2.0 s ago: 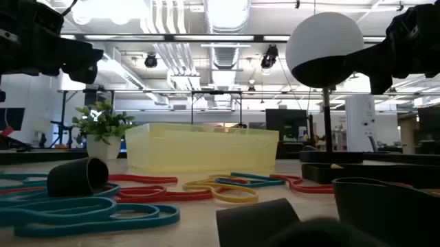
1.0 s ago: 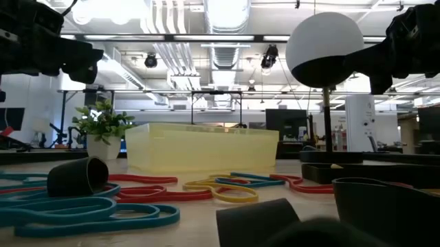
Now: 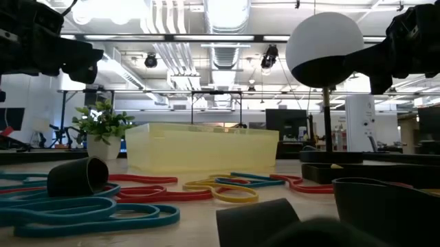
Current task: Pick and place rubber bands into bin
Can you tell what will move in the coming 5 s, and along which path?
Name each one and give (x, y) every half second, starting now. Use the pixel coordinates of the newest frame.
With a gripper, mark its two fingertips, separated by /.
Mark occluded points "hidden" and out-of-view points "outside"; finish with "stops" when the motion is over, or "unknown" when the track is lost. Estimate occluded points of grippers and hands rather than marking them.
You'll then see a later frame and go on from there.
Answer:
robot's left gripper: (102, 66)/(92, 61) (102, 66)/(92, 61) (102, 65)/(92, 61) (103, 27)/(93, 18) outside outside outside outside outside outside outside
robot's right gripper: (342, 61)/(341, 64) (342, 61)/(341, 64) (349, 20)/(346, 25) (354, 5)/(351, 11) outside outside outside outside outside outside outside

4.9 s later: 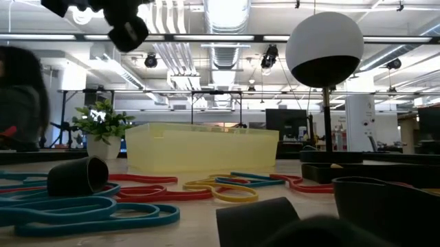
teal rubber band: (19, 178) (19, 178) (19, 178) (19, 178) (19, 178) (19, 178) (17, 176) (20, 152) (85, 106) (142, 80) (177, 103)
robot's left gripper: outside (73, 24)/outside (35, 119)/(19, 109) (21, 173)/(1, 173) (29, 187)/(9, 190) (32, 193)/(14, 197) (22, 193)/(22, 193) (59, 134)/(59, 134) (100, 76)/(100, 76) (160, 45)/(160, 45) (178, 77)/(178, 77)

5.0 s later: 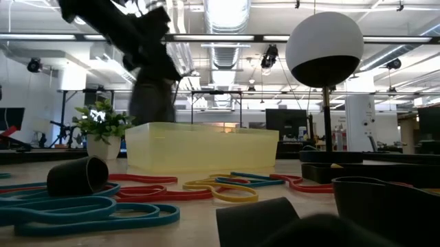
teal rubber band: (179, 106) (199, 127) (214, 130) hidden hidden hidden hidden hidden hidden hidden hidden
long black rubber band: (371, 174) (371, 174) (371, 174) (371, 174) (371, 174) (371, 174) (371, 174) (371, 174) (357, 159) (333, 133) (290, 123)
robot's left gripper: (179, 80)/(179, 80) (201, 105)/(201, 105) (215, 109)/(215, 109) (211, 106)/(215, 104) (195, 42)/(193, 33) (166, 16)/(162, 3) (164, 13)/outside (164, 14)/outside (164, 20)/(160, 6) (164, 21)/(160, 7) (167, 23)/(164, 9)
robot's right gripper: outside outside outside outside (320, 46)/(316, 52) (327, 90)/(322, 98) (324, 143)/(318, 147) (325, 175)/(321, 175) (329, 178)/(329, 178) (296, 113)/(296, 113) (249, 23)/(249, 23)

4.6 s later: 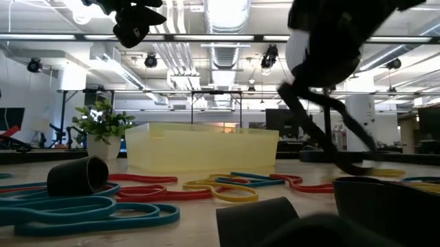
long black rubber band: (328, 128) (280, 121) (232, 114) hidden hidden hidden hidden hidden hidden hidden hidden
robot's left gripper: (164, 21)/(161, 8) (168, 23)/(165, 10) (157, 3)/outside outside outside (128, 26)/(121, 10) (87, 66)/(63, 46) (109, 81)/(71, 72) (117, 135)/(75, 140) (117, 143)/(77, 151) (111, 171)/(67, 180)
robot's right gripper: (287, 90)/(287, 90) (241, 22)/(241, 22) (220, 71)/(220, 71) (212, 99)/(212, 99) (209, 101)/(212, 103) (238, 68)/(237, 75) (295, 6)/(289, 19) (344, 21)/(338, 32) (362, 18)/(356, 27) stops

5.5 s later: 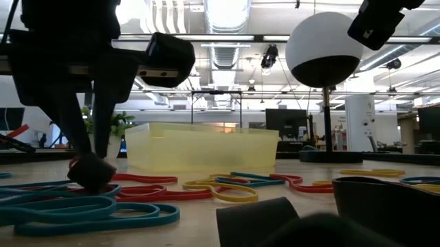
short wide black rubber band: (91, 172) (141, 126) (230, 34) (210, 106) (205, 115) hidden hidden hidden hidden hidden hidden
red rubber band: (63, 185) (80, 181) (84, 187) stops
robot's left gripper: (103, 162)/(101, 163) (168, 104)/(167, 104) (228, 32)/(228, 32) (208, 98)/(208, 98) (203, 108)/(203, 108) (203, 108)/(204, 109) (196, 65)/(195, 60) (148, 55)/(144, 48) (152, 42)/(149, 34) (167, 24)/(164, 15) (171, 20)/(170, 11)
robot's right gripper: (363, 20)/(359, 28) (363, 24)/(359, 32) (361, 31)/(357, 38) (350, 26)/(347, 33) (341, 17)/(338, 24) (336, 15)/(334, 22) (316, 7)/(311, 18) (319, 104)/(313, 109) (331, 136)/(333, 136) (386, 156)/(384, 159) (396, 177)/(389, 178)

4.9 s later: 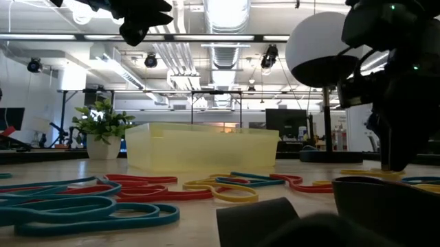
yellow rubber band: (373, 173) (373, 173) (377, 172) (377, 172) (371, 170) (368, 171) (369, 174) (369, 174) (368, 174) (368, 174) (331, 150)
robot's right gripper: (395, 174)/(388, 175) (386, 181)/(380, 180) (386, 193)/(379, 189) (379, 188)/(379, 188) (359, 161)/(359, 161) (356, 161)/(356, 161) (380, 168)/(374, 168) (385, 182)/(367, 180) (369, 184)/(361, 182) (363, 177)/(363, 177) (312, 105)/(312, 105)

